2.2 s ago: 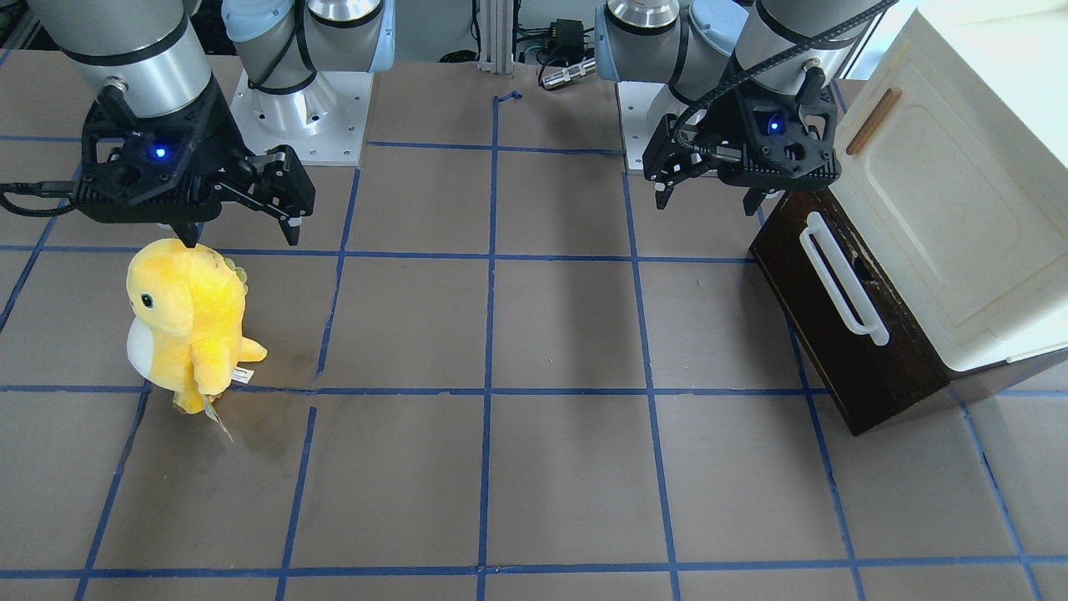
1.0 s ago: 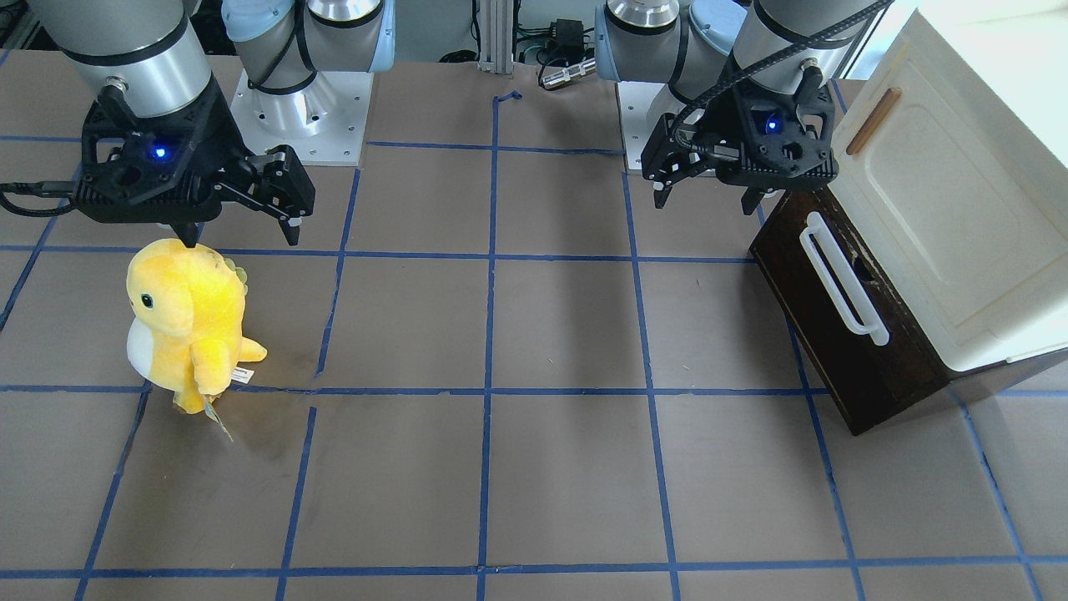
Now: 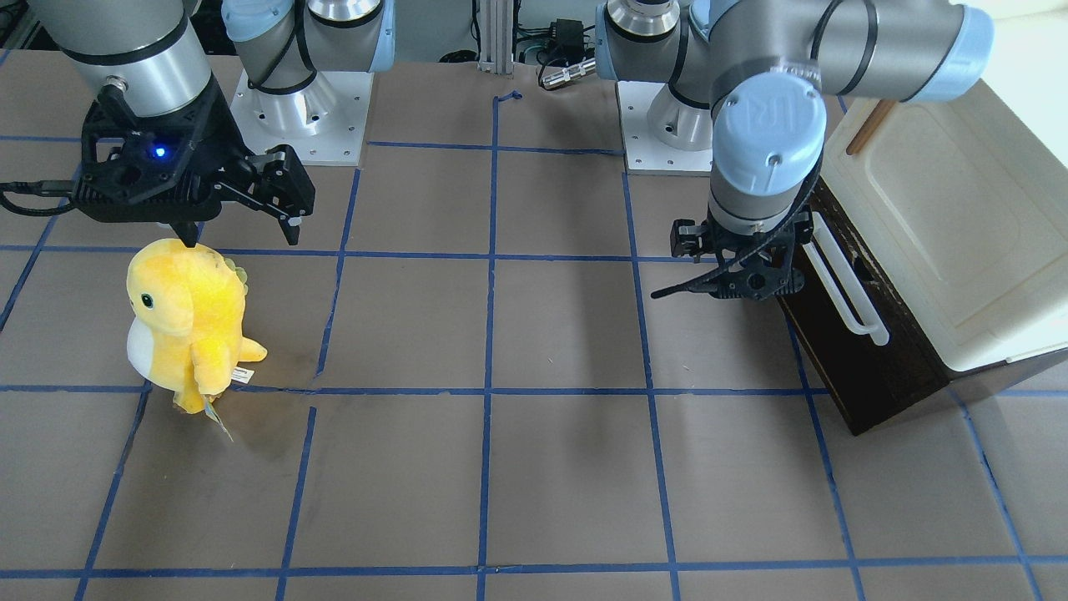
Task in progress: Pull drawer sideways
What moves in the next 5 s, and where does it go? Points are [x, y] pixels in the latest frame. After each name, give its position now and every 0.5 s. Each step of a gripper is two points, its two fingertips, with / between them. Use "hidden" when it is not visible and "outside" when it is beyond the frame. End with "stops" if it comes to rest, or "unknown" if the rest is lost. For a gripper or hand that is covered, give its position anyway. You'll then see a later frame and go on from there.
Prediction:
robot's left gripper: [769, 246]/[698, 253] [797, 275]/[732, 286] [822, 279]/[765, 289] [839, 276]/[785, 292] [844, 273]/[791, 289] [835, 273]/[802, 283] [828, 270]/[813, 275] [828, 266]/[815, 269] [825, 263]/[812, 267] [821, 264]/[807, 268] [816, 269]/[803, 272]

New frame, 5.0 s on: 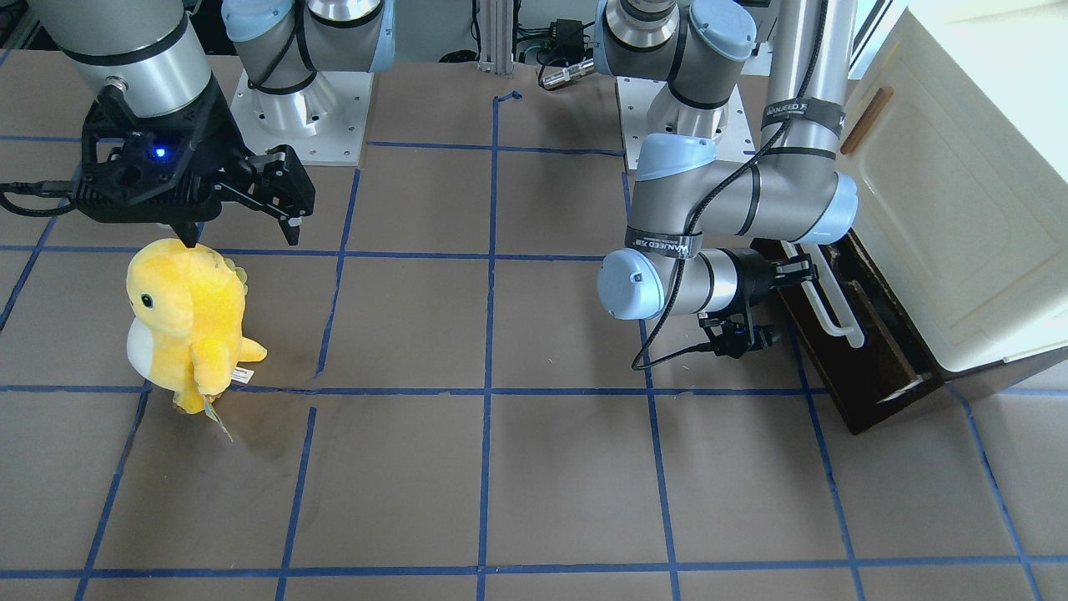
dark wooden drawer with white handle: [881, 292] [880, 294] [879, 294] [879, 294] [878, 295] [872, 296] [866, 297] [859, 298] [853, 299] [847, 300] [841, 301]
robot's left gripper: [816, 269]/[803, 272] [815, 270]/[791, 277] [824, 269]/[773, 282] [813, 274]/[789, 280] [810, 274]/[795, 278] [807, 279]/[794, 282] [797, 279]/[783, 282] [789, 279]/[776, 282] [784, 281]/[771, 284] [770, 284]/[757, 287] [759, 284]/[746, 287]

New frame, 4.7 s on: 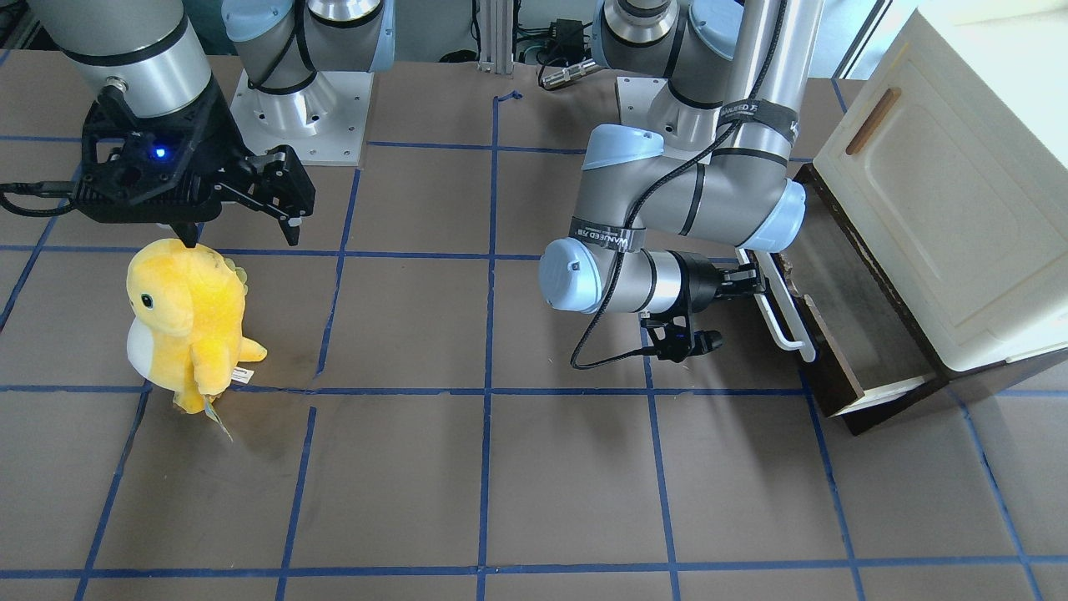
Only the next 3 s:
robot's left gripper: [765, 284]/[752, 287] [756, 284]/[744, 287] [761, 277]/[724, 286] [749, 267]/[683, 278] [725, 216]/[650, 223] [714, 173]/[637, 175] [730, 187]/[653, 183]

